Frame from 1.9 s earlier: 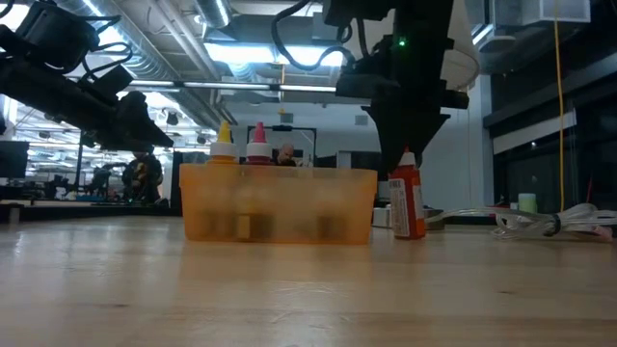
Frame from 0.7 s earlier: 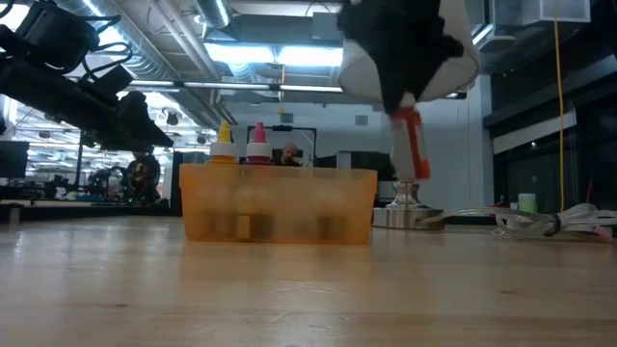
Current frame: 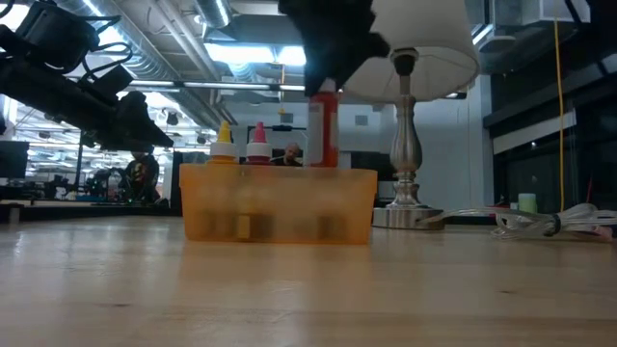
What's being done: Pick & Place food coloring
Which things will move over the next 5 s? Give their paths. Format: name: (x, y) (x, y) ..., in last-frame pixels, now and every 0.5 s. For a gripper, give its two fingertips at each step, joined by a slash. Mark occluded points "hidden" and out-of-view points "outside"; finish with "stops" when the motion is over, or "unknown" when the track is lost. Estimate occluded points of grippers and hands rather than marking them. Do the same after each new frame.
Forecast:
orange food coloring bottle: (323, 123) (296, 167) (295, 179) (295, 187) stops
robot's right gripper: (315, 94)/(328, 99) (286, 137)/(299, 139) (277, 163)/(291, 164) (276, 166)/(306, 166) (292, 164)/(323, 166) (251, 132)/(296, 151) (334, 36)/(357, 110) (351, 18)/(365, 104) (285, 34)/(312, 105) (297, 31)/(323, 107) (276, 2)/(310, 97)

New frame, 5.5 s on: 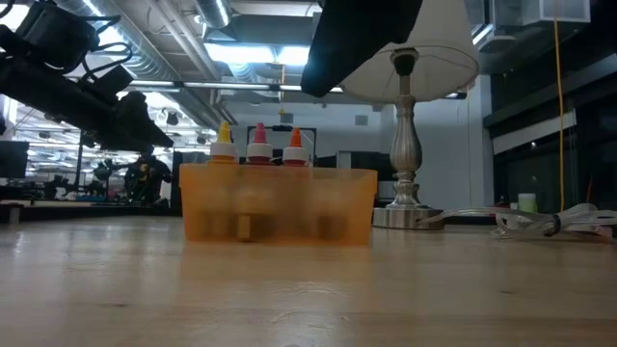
robot's right gripper: outside/(307, 92) outside/(293, 90) outside/(251, 43) outside/(262, 52) outside/(283, 67) outside/(284, 65) outside/(284, 65) outside/(279, 62) stops

